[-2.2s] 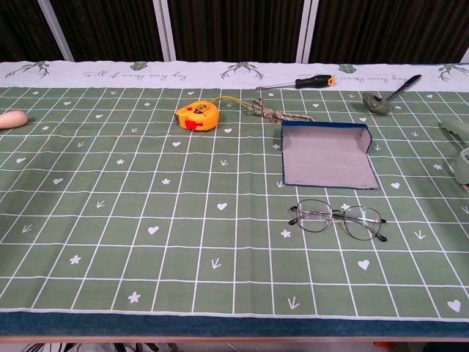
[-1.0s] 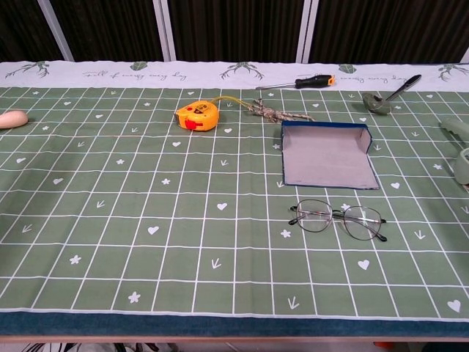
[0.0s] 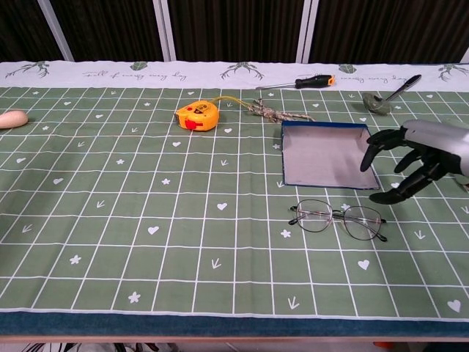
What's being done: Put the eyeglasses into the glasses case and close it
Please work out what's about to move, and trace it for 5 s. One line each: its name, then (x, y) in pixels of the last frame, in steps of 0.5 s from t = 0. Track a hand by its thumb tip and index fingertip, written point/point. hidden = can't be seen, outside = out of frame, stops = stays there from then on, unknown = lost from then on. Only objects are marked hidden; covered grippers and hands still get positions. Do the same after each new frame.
black wire-frame eyeglasses: (338, 219) (338, 219) (338, 219) (338, 219) (338, 217) (338, 205) (340, 176) (341, 142) (338, 124) (329, 137) (325, 137)
five-fingered robot hand: (370, 197)/(362, 170) (342, 205)/(338, 181) (335, 212)/(336, 192) (333, 215)/(337, 201) (334, 212)/(338, 205) (335, 200)/(338, 198) (337, 172)/(339, 169) (339, 137)/(341, 134) (336, 119)/(338, 116) (326, 132)/(328, 129) (322, 134)/(323, 130)

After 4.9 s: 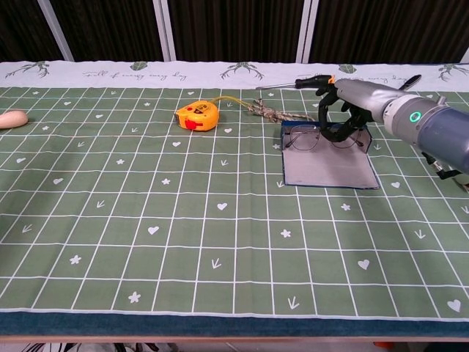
five-fingered robot hand: (322, 132)/(324, 129) (325, 142)/(322, 133) (325, 135)/(314, 99) (335, 140)/(317, 112) (347, 153)/(326, 137) (348, 159)/(328, 142) (344, 158)/(325, 141) (341, 154)/(322, 137) (344, 152)/(326, 134) (355, 177)/(334, 106) (358, 189)/(340, 117)

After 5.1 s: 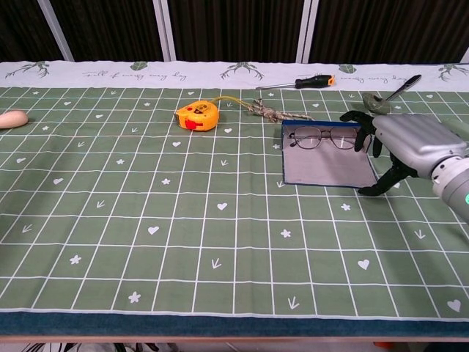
black wire-frame eyeglasses: (326, 138) (326, 138) (326, 138) (325, 137) (325, 135) (323, 133) (322, 129) stops
blue glasses case: (328, 154) (328, 154) (328, 154) (327, 153) (327, 151) (325, 146) (323, 137) (322, 133) stops
five-fingered robot hand: (359, 191)/(341, 120) (353, 192)/(337, 122) (344, 190)/(328, 126) (338, 188)/(324, 130) (337, 185)/(323, 135) (338, 177)/(325, 137) (336, 161)/(325, 129) (333, 150)/(322, 123) (329, 145)/(320, 126) (328, 143)/(325, 133) (328, 143)/(325, 133)

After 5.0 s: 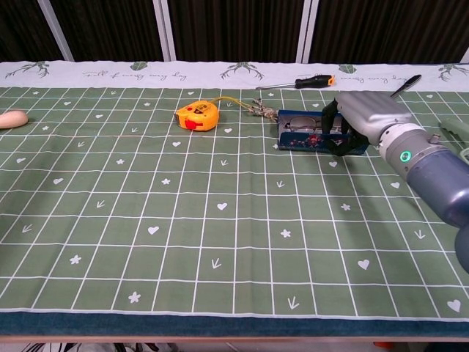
blue glasses case: (321, 132) (317, 136) (317, 161) (313, 172) (306, 162) (306, 159) (302, 157) (300, 156) (300, 158) stops
five-fingered robot hand: (328, 143)/(325, 133) (325, 142)/(321, 131) (331, 153)/(331, 145) (320, 161)/(318, 151) (312, 149)/(311, 139) (308, 146)/(308, 137) (304, 144)/(304, 135) (301, 149)/(292, 120) (302, 154)/(281, 94) (311, 156)/(290, 102) (324, 169)/(306, 132)

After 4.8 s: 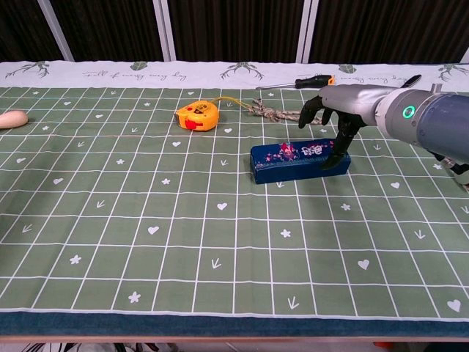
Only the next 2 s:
five-fingered robot hand: (322, 168)/(300, 127) (327, 172)/(314, 140) (325, 166)/(317, 139) (342, 161)/(315, 103) outside

